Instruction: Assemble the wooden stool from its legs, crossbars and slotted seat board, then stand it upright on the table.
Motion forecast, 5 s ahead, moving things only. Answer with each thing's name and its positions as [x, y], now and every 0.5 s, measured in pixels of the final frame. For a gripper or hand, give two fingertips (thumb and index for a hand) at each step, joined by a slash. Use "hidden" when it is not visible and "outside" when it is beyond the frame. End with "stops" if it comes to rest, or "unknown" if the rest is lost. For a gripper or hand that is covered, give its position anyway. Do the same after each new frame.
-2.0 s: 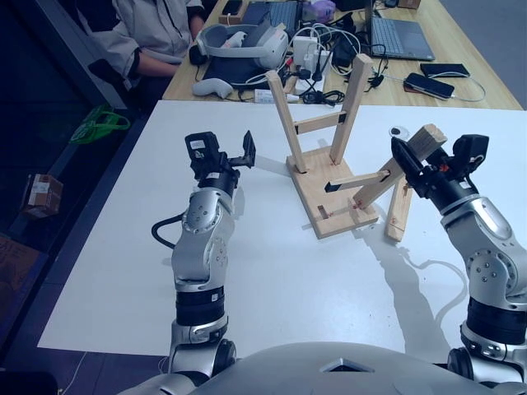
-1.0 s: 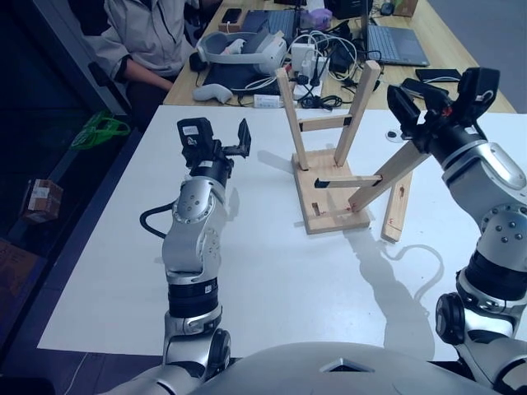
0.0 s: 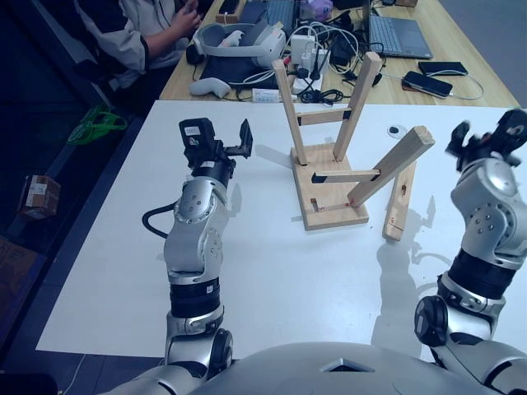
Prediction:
wooden leg with slot: [400, 200] [400, 200] [399, 199] [400, 187] [381, 126] [362, 65] [338, 35] [307, 51] [297, 58] [296, 58] [290, 49]
left gripper: [195, 122]/[246, 118] [197, 121]/[248, 116] [198, 119]/[249, 115] [199, 117]/[250, 114] outside outside outside [251, 0]/[303, 0] [247, 0]/[287, 0] [251, 0]/[288, 0] [243, 0]/[278, 0]
right gripper: [466, 121]/[517, 127] [420, 160]/[466, 168] [373, 200]/[414, 210] [385, 193]/[406, 198] [365, 132]/[391, 128] [344, 70]/[377, 58] [325, 52]/[360, 33] [307, 99]/[338, 73] [310, 108]/[337, 79] [311, 111]/[338, 74] [305, 114]/[339, 64]
hand on the left: [189, 3]/[198, 2] outside outside outside outside outside [154, 24]/[162, 29] [114, 60]/[119, 65] [64, 113]/[59, 121] outside outside
hand on the right: [194, 7]/[199, 15] outside outside outside outside outside outside [158, 24]/[154, 33] outside outside outside

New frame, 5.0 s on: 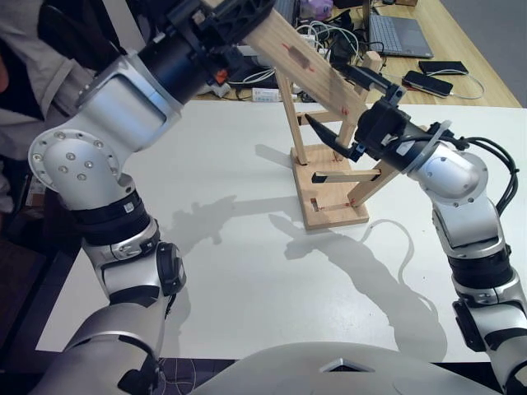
wooden stool frame: [343, 156] [343, 156] [343, 156] [342, 155] [339, 154] [337, 152] [339, 153] [344, 156] [352, 161] [361, 166] [362, 169]
wooden leg with slot: [290, 49] [225, 39] [240, 124] [270, 162] [267, 163] [264, 163] [273, 162] [282, 162] [292, 163] [301, 164] [304, 166]
left gripper: [243, 0]/[278, 0] outside [208, 92]/[232, 88] [243, 132]/[267, 129] [237, 133]/[260, 129] [232, 134]/[253, 130] [246, 134]/[266, 131] [260, 134]/[280, 132] [274, 133]/[296, 134] [289, 132]/[311, 137] [293, 133]/[315, 140]
right gripper: [305, 114]/[339, 64] [306, 62]/[371, 0] outside [420, 150]/[474, 152] [416, 147]/[470, 149] [413, 145]/[466, 146] [410, 129]/[459, 129] [409, 122]/[449, 117] [407, 126]/[437, 110] [405, 130]/[424, 104] [383, 180]/[403, 148]
hand on the left: outside [63, 241]/[60, 254] [58, 188]/[54, 201] outside outside outside outside outside outside outside outside

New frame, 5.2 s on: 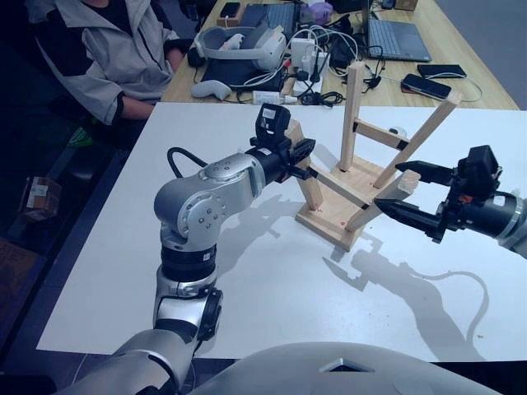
wooden stool frame: [362, 170] [363, 170] [364, 170] [365, 171] [364, 171] [358, 167] [349, 161] [342, 157] [340, 156] [344, 155] [338, 148]
wooden leg with slot: [304, 166] [305, 168] [306, 167] [307, 167] [306, 166] [300, 163] [294, 159] [288, 155] stops
left gripper: [294, 134]/[315, 141] [295, 143]/[316, 148] [299, 154]/[321, 161] [302, 163]/[324, 172] [302, 163]/[323, 173] [297, 161]/[318, 169] [290, 157]/[311, 163] [281, 148]/[304, 153] [273, 135]/[299, 138] [275, 130]/[303, 130] [271, 131]/[297, 132]
right gripper: [374, 200]/[395, 166] [367, 198]/[391, 165] [365, 202]/[390, 169] [364, 202]/[389, 170] [360, 200]/[384, 168] [346, 190]/[371, 159] [336, 179]/[362, 150] [328, 176]/[352, 146] [323, 184]/[346, 154] [328, 184]/[352, 157] [325, 165]/[349, 138]

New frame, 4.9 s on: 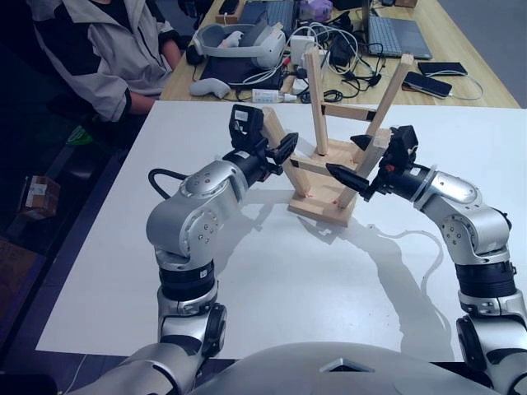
wooden stool frame: [339, 148] [332, 146] [336, 146] [359, 152] [357, 159] [366, 158] [374, 156] [377, 156] [360, 160] [350, 163] [349, 164]
wooden leg with slot: [286, 153] [281, 149] [285, 149] [303, 153] [303, 151] [325, 157] [347, 163] [353, 173] [314, 170] [293, 164] [295, 167]
left gripper: [272, 132]/[297, 132] [268, 126]/[294, 127] [271, 126]/[297, 127] [287, 127]/[315, 129] [288, 105]/[316, 105] [276, 68]/[303, 69] [265, 32]/[290, 33] [259, 19]/[281, 24] [262, 44]/[285, 45] [263, 56]/[290, 53] [271, 78]/[297, 81]
right gripper: [326, 165]/[350, 137] [320, 169]/[342, 143] [323, 164]/[346, 138] [337, 155]/[361, 127] [349, 158]/[375, 128] [395, 140]/[428, 108] [440, 123]/[482, 88] [440, 123]/[479, 92] [388, 181]/[417, 150] [400, 180]/[433, 151] [408, 121]/[445, 106]

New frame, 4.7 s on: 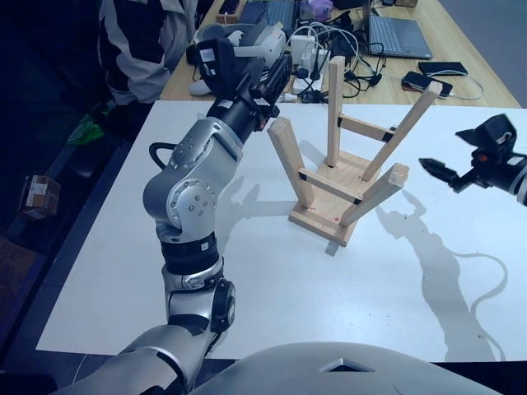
wooden stool frame: [350, 163] [348, 164] [349, 165] [354, 165] [353, 165] [355, 163] [352, 160] [356, 156] [359, 152] [362, 148] [361, 148]
wooden leg with slot: [293, 164] [296, 169] [302, 175] [312, 183] [313, 181] [314, 181] [306, 174] [328, 175] [350, 175] [372, 175] [363, 173]
left gripper: [263, 58]/[290, 55] [276, 92]/[301, 98] [276, 66]/[304, 72] [268, 0]/[301, 0] [324, 136]/[346, 144] [333, 12]/[363, 18] [360, 84]/[388, 98] [345, 86]/[373, 95] [330, 87]/[358, 93] [315, 89]/[343, 91] [269, 126]/[298, 125]
right gripper: [419, 160]/[455, 133] [401, 94]/[439, 88] [387, 143]/[412, 132] [375, 268]/[378, 236] [369, 259]/[374, 227] [361, 251]/[368, 218] [361, 247]/[369, 215] [364, 241]/[374, 209] [366, 235]/[379, 204] [368, 229]/[385, 198] [346, 208]/[366, 189]
hand on the right: outside [187, 39]/[195, 39] outside outside [195, 31]/[202, 29] [197, 19]/[205, 16] outside outside outside outside outside

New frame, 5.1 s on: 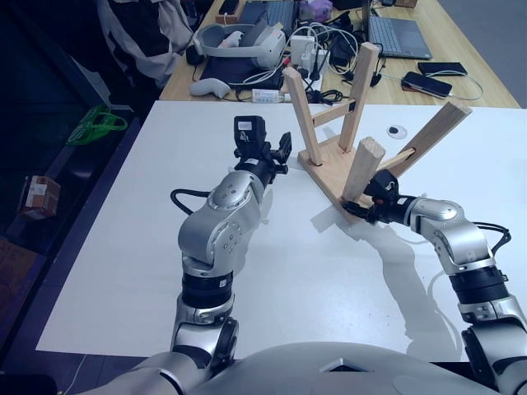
wooden stool frame: [361, 148] [359, 130] [360, 124] [385, 130] [397, 135] [395, 136] [395, 134] [394, 133] [387, 129] [371, 122] [355, 116]
wooden leg with slot: [361, 172] [376, 133] [390, 115] [420, 126] [433, 136] [432, 140] [432, 137] [433, 134] [428, 130] [415, 126] [403, 121]
left gripper: [260, 133]/[289, 132] [257, 126]/[286, 125] [252, 119]/[280, 118] [250, 118]/[278, 116] [253, 117]/[281, 116] [252, 118]/[281, 117] [254, 134]/[282, 133] [257, 150]/[283, 150] [258, 160]/[284, 160] stops
right gripper: [342, 204]/[362, 188] [344, 170]/[367, 162] [346, 144]/[370, 145] [373, 132]/[390, 142] [381, 132]/[401, 144] [364, 137]/[407, 150] [376, 133]/[403, 150] [388, 128]/[399, 150] [389, 120]/[391, 144] [374, 107]/[376, 130] [358, 95]/[361, 116]

